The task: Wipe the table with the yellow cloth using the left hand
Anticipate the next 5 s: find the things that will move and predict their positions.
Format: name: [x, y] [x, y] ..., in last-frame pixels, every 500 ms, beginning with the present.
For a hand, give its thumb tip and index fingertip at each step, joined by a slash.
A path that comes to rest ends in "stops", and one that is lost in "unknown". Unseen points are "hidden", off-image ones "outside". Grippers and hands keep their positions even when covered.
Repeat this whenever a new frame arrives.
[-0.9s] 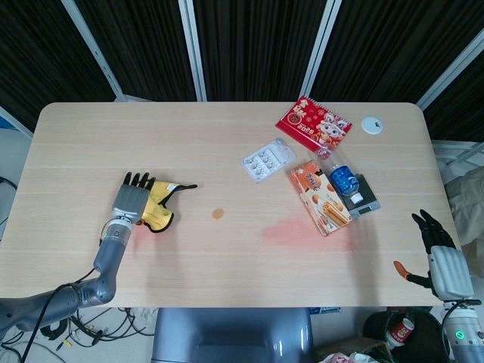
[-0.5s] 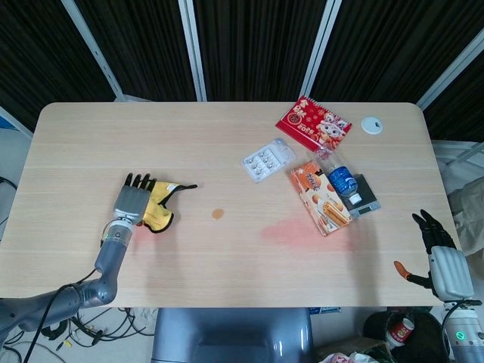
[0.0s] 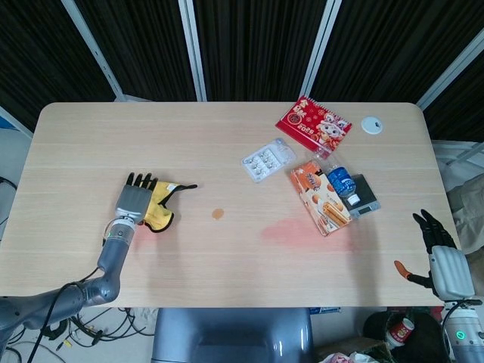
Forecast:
yellow cloth with black trim: [154, 203] [154, 199] [157, 197] [163, 193] [188, 193] [219, 200] [224, 208] [203, 203] [205, 206] [226, 216] [223, 214]
left hand: [141, 222]/[157, 178] [146, 217]/[160, 178] [151, 208]/[159, 186] [157, 202]/[164, 185] [180, 203]/[191, 182] [211, 209]/[224, 191] [221, 216]/[233, 200] [203, 210]/[214, 194] [205, 212]/[218, 197] [227, 223]/[240, 209] [225, 221]/[238, 208]

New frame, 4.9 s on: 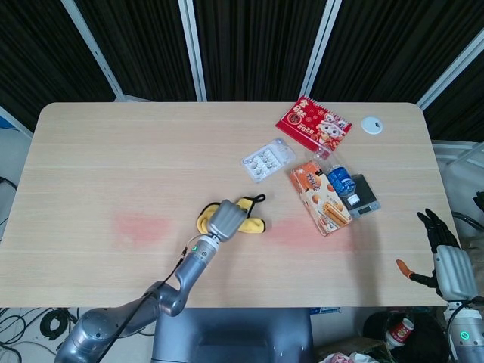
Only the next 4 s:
yellow cloth with black trim: [231, 219] [192, 198] [210, 213] [217, 219] [177, 191] [134, 173] [126, 193] [135, 195] [135, 195]
left hand: [233, 225]/[246, 213] [193, 206]/[205, 190] [211, 220]/[224, 206] [218, 226]/[231, 213] [174, 199]/[186, 183] [131, 185]/[136, 164] [113, 206]/[120, 167] [108, 212]/[107, 161] [80, 244]/[74, 191]

